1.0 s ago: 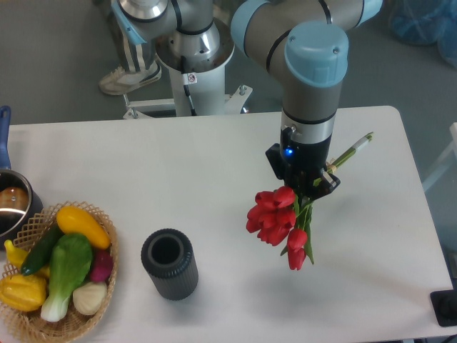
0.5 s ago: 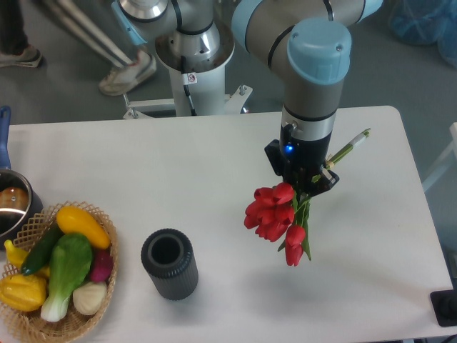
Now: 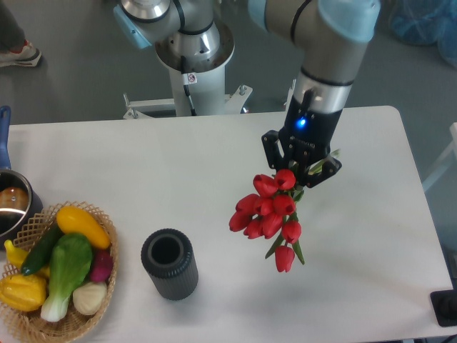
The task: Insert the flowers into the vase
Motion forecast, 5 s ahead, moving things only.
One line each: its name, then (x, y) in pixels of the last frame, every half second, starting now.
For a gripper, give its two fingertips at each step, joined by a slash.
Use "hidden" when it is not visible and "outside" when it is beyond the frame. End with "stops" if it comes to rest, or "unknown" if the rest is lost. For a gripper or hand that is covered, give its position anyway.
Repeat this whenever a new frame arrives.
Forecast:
red tulip bouquet: (276, 207) (255, 206) (241, 207) (220, 201) (199, 194) (185, 189) (172, 195) (161, 205) (160, 212) (158, 226) (159, 244)
gripper: (284, 194)/(284, 194) (259, 196)/(259, 196) (249, 198)/(249, 198) (227, 191)/(227, 191) (206, 189)/(206, 189) (197, 185)/(197, 185) (178, 195)/(178, 195) (168, 206)/(168, 206) (167, 213)/(167, 213) (167, 222)/(166, 222) (166, 242)/(166, 242)

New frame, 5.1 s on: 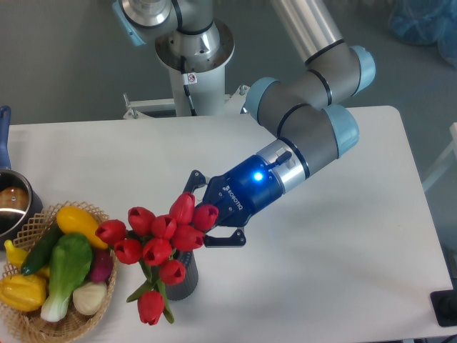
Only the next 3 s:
gripper: (168, 245)/(168, 245) (169, 248)/(167, 246) (175, 251)/(169, 243) (201, 259)/(171, 219) (224, 254)/(191, 216) (282, 240)/(240, 212) (338, 211)/(297, 190)

